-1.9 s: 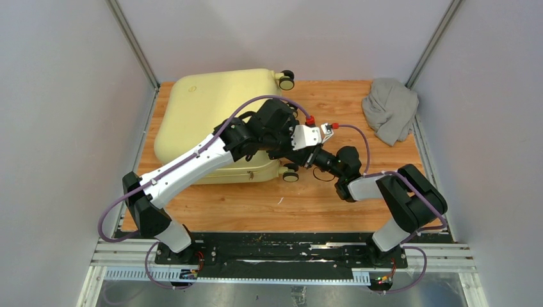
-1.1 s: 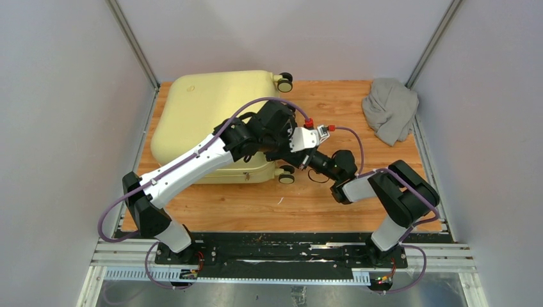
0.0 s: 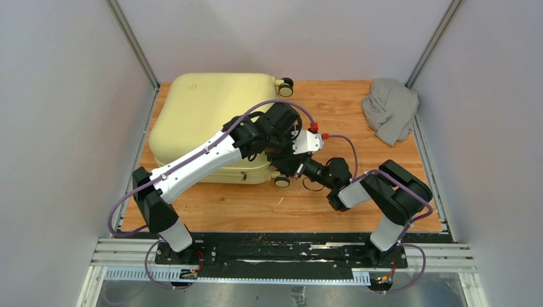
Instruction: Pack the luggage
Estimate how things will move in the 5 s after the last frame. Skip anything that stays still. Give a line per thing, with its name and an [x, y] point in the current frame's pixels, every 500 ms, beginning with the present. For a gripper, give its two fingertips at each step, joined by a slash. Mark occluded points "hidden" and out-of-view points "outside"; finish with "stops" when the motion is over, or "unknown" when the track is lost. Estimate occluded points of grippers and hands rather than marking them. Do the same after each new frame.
robot's left gripper: [283, 142]/[284, 154] [290, 130]/[292, 142] [290, 131]/[292, 143] [293, 127]/[296, 139] [293, 129]/[296, 141] [293, 129]/[296, 141] [288, 132]/[291, 144] [289, 131]/[293, 143] stops
robot's right gripper: [271, 163]/[271, 163] [270, 182]/[270, 182] [275, 172]/[282, 165] [272, 172]/[283, 164] [274, 169]/[283, 160] [277, 169]/[285, 162] [271, 170]/[278, 164] [273, 171]/[279, 164] [274, 174]/[280, 167] [272, 175]/[278, 168] [270, 172]/[273, 166]

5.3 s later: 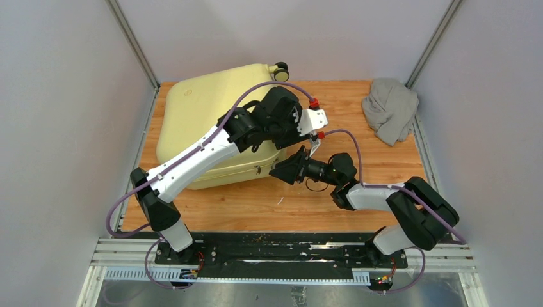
robot's right gripper: [270, 170]/[272, 166] [271, 165]/[271, 165] [268, 167]/[268, 167] [261, 172]/[261, 172] [284, 169]/[286, 167] [286, 163]/[287, 162] [285, 155]/[286, 155] [282, 155]/[282, 155] [278, 159]/[278, 158] [274, 160]/[274, 160] [266, 166]/[266, 166]

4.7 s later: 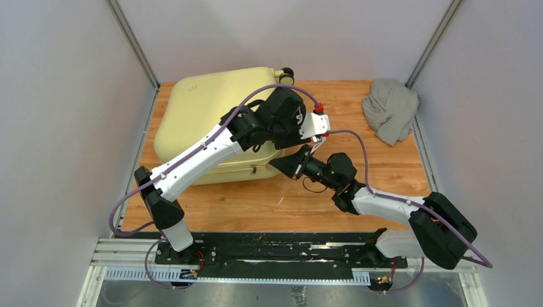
pale yellow hard-shell suitcase: [221, 126] [227, 125] [234, 126] [234, 126] [233, 126] [232, 126] [229, 124] [228, 122] [232, 123] [238, 133] [238, 134]
robot's left gripper: [291, 127]/[294, 140] [296, 123]/[299, 135] [304, 120]/[308, 133] [304, 120]/[308, 133] [304, 123]/[308, 136] [302, 124]/[305, 137] [299, 124]/[302, 136] [297, 122]/[300, 134] [299, 120]/[303, 132] [302, 119]/[310, 147] [226, 88]/[245, 108]
robot's right gripper: [270, 162]/[270, 162] [267, 166]/[268, 166] [286, 166]/[286, 165] [288, 162]/[289, 162] [287, 160]/[288, 159] [282, 161]/[283, 160] [276, 161]/[276, 161] [273, 160]/[273, 159] [270, 160]/[271, 160] [303, 165]/[307, 165] [328, 148]/[341, 152]

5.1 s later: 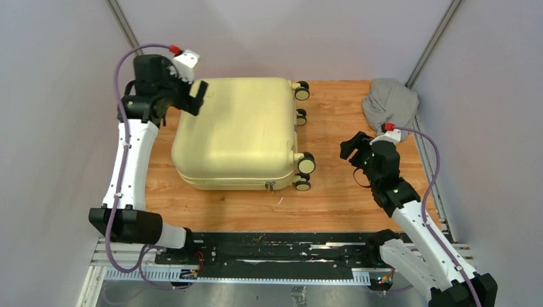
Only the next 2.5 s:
pale yellow hard-shell suitcase: [238, 134] [248, 135] [267, 137] [272, 138] [277, 139] [277, 139]
robot's left gripper: [182, 88]/[206, 102] [176, 133]/[197, 134] [193, 140]/[213, 143] [198, 144]/[219, 151] [194, 147]/[216, 152] [192, 144]/[215, 149]
robot's right gripper: [343, 143]/[359, 149] [379, 151]/[400, 163] [377, 155]/[398, 165] [375, 158]/[395, 166] [364, 157]/[388, 161] [362, 154]/[387, 157]

